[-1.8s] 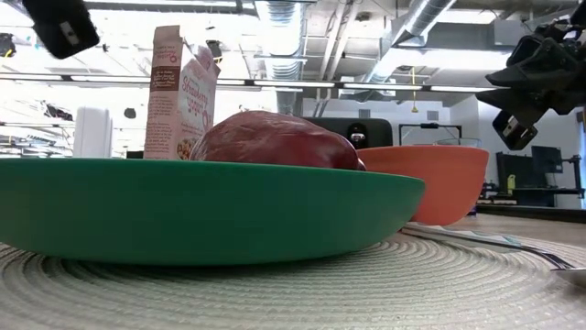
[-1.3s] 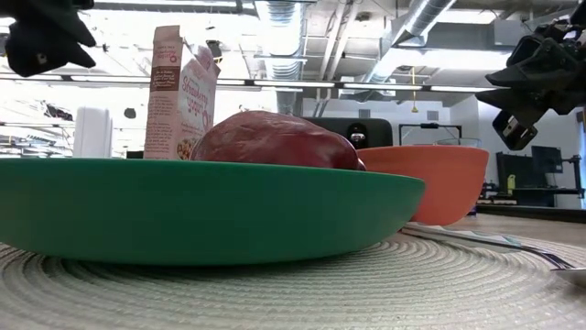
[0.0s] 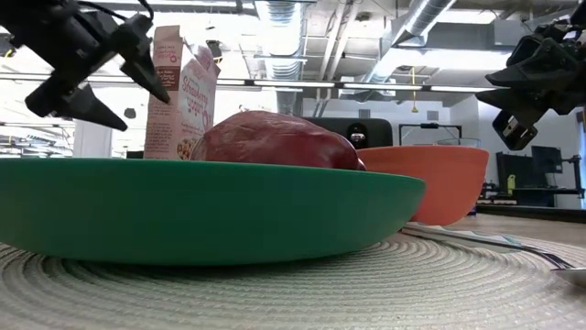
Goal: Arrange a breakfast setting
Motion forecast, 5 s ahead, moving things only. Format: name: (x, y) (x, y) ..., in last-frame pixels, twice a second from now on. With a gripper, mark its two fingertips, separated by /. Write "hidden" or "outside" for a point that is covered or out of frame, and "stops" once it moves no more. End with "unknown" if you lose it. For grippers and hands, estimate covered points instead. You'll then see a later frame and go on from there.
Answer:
pink strawberry yogurt cereal box: (179, 125) (179, 125) (181, 125) (182, 126) (182, 126) (180, 126) (183, 126) (188, 125) (191, 119) (190, 104) (189, 85)
robot's left gripper: (130, 125)/(171, 99) (147, 139)/(190, 125) (151, 155)/(195, 143) (150, 154)/(191, 141) (151, 154)/(193, 144) (152, 155)/(194, 148) (164, 168)/(195, 163) (173, 167)/(194, 165) (172, 160)/(192, 158) (170, 136)/(189, 136) (163, 117)/(180, 115)

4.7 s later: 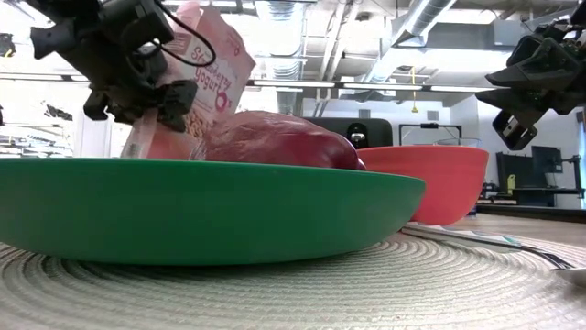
pink strawberry yogurt cereal box: (189, 98) (189, 78) (186, 58) (188, 46) (190, 14) (186, 0) (185, 0) (196, 6) (212, 19) (228, 33) (243, 46)
robot's left gripper: (164, 129)/(183, 129) (162, 109)/(178, 106) (156, 90)/(170, 84) (158, 79)/(169, 70) (167, 45)/(173, 33) outside outside (164, 5)/outside (180, 38)/(171, 34) (182, 46)/(169, 51) (194, 53)/(182, 62)

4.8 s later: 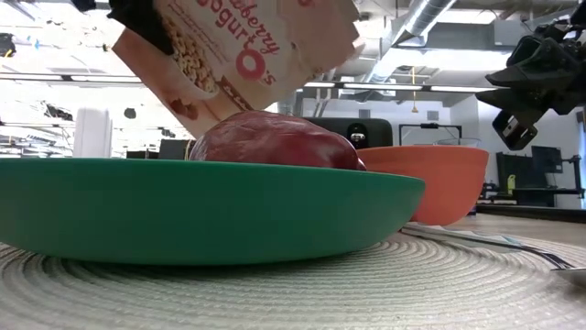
pink strawberry yogurt cereal box: (238, 41) (251, 54) (264, 67) (272, 74) (277, 71) (282, 67) (281, 65) (281, 66) (279, 71) (288, 64) (295, 59)
robot's left gripper: (188, 46)/(175, 53) (206, 63)/(194, 74) (226, 65)/(214, 78) (230, 54)/(219, 69) (237, 46)/(227, 61) (239, 45)/(229, 61) (237, 42)/(227, 54) (236, 41)/(224, 52) (237, 45)/(225, 56) (245, 20)/(234, 32) (254, 29)/(242, 41)

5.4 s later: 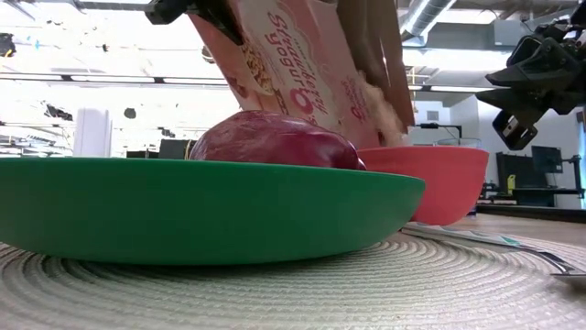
pink strawberry yogurt cereal box: (295, 59) (298, 55) (298, 51) (299, 51) (299, 51) (300, 50) (299, 47) (295, 52) (296, 49) (297, 47) (297, 34)
small cereal ring: hidden (495, 260) (530, 272) stops

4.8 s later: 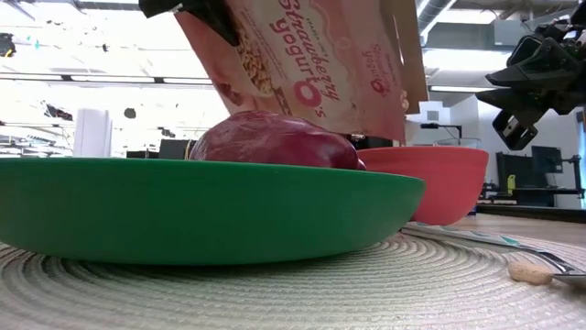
pink strawberry yogurt cereal box: (299, 44) (292, 20) (281, 4) (290, 24) (291, 49) (291, 49) (294, 44) (294, 41) (293, 41) (293, 43) (292, 36)
robot's left gripper: (249, 33)/(239, 42) (240, 17)/(232, 24) outside/(223, 0) (240, 21)/(229, 29) (247, 25)/(236, 34) (248, 28)/(237, 36) (248, 25)/(237, 33) (247, 17)/(236, 26) stops

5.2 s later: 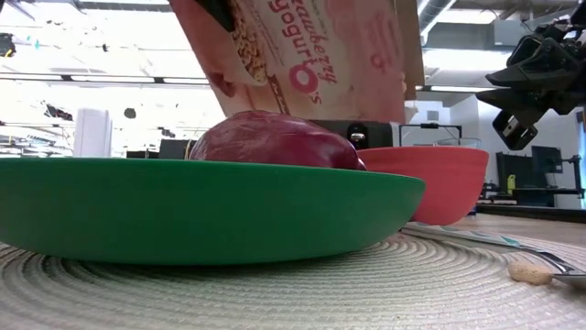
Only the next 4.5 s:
pink strawberry yogurt cereal box: (292, 31) (270, 8) (232, 0) (192, 9) (161, 60) (148, 97) (147, 119) (152, 120) stops
robot's left gripper: (244, 19)/(234, 27) (223, 4)/(218, 7) outside (155, 21)/(160, 22) (139, 70)/(147, 70) (130, 119)/(139, 118) (126, 151)/(134, 150) (126, 159)/(146, 155) (131, 147)/(154, 143) (123, 135)/(140, 127)

